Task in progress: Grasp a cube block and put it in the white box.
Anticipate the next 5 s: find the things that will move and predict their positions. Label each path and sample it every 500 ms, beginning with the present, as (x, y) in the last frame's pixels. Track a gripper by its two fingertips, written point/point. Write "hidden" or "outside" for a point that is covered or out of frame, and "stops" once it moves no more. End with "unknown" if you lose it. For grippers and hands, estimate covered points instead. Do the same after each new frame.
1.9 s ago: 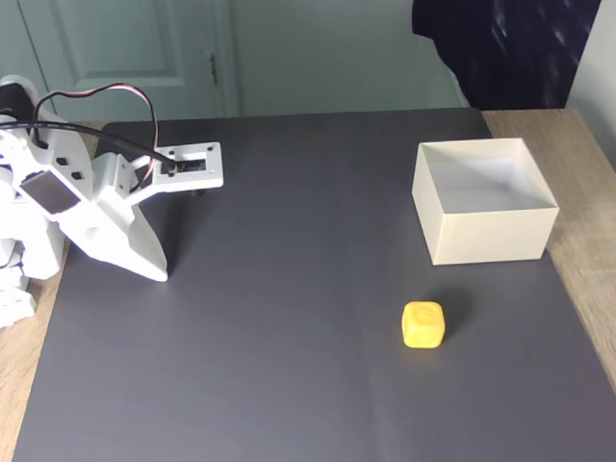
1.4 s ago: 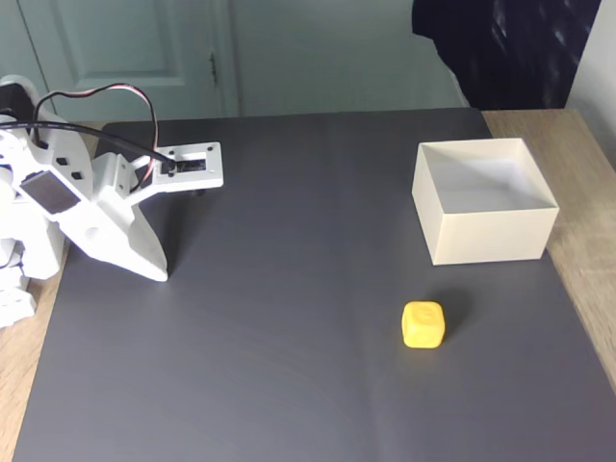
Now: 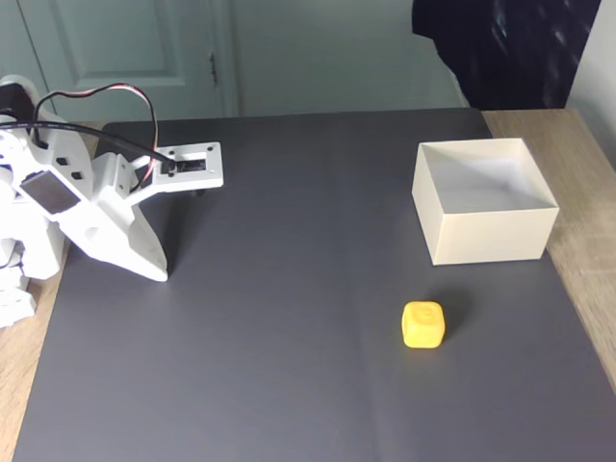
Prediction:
gripper: (169, 259)/(172, 261) (169, 259)/(172, 261) (169, 259)/(172, 261) (169, 263)/(171, 265) (183, 252)/(183, 252) (220, 214)/(220, 214) (314, 193)/(314, 193) (408, 229)/(409, 230) (436, 267)/(438, 269) (440, 296)/(459, 319) (435, 324)/(454, 354)

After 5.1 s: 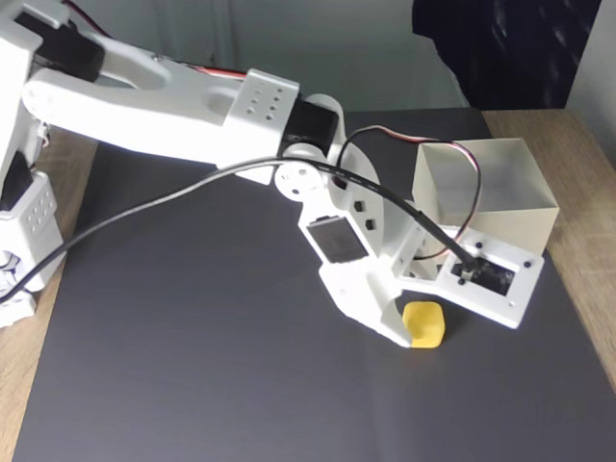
yellow cube: (423, 324) (424, 323) (424, 322) (424, 322) (424, 324) (426, 308) (447, 218) (483, 88) (493, 115) (491, 135) (486, 166)
gripper: (437, 332)/(457, 363) (449, 342)/(472, 377) (442, 330)/(471, 369) (429, 329)/(450, 361) (413, 331)/(422, 346) (410, 322)/(419, 336) (446, 213)/(457, 222) (479, 83)/(493, 86) (499, 112)/(513, 114) (500, 133)/(514, 137) (501, 135)/(525, 140)

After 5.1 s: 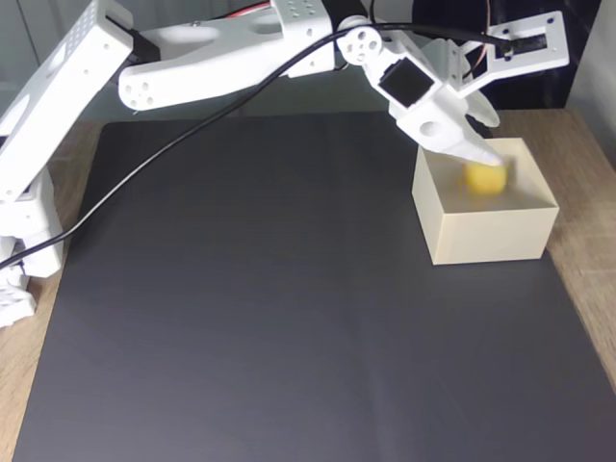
yellow cube: (485, 173) (491, 193) stops
gripper: (503, 137)/(530, 143) (480, 145)/(484, 146) (440, 65)/(440, 65) (314, 86)/(314, 86) (264, 131)/(265, 131) (239, 158)/(240, 159) (224, 176)/(225, 177) (209, 206)/(209, 206) (186, 235)/(186, 235) (178, 249)/(178, 249) (175, 258)/(176, 258)

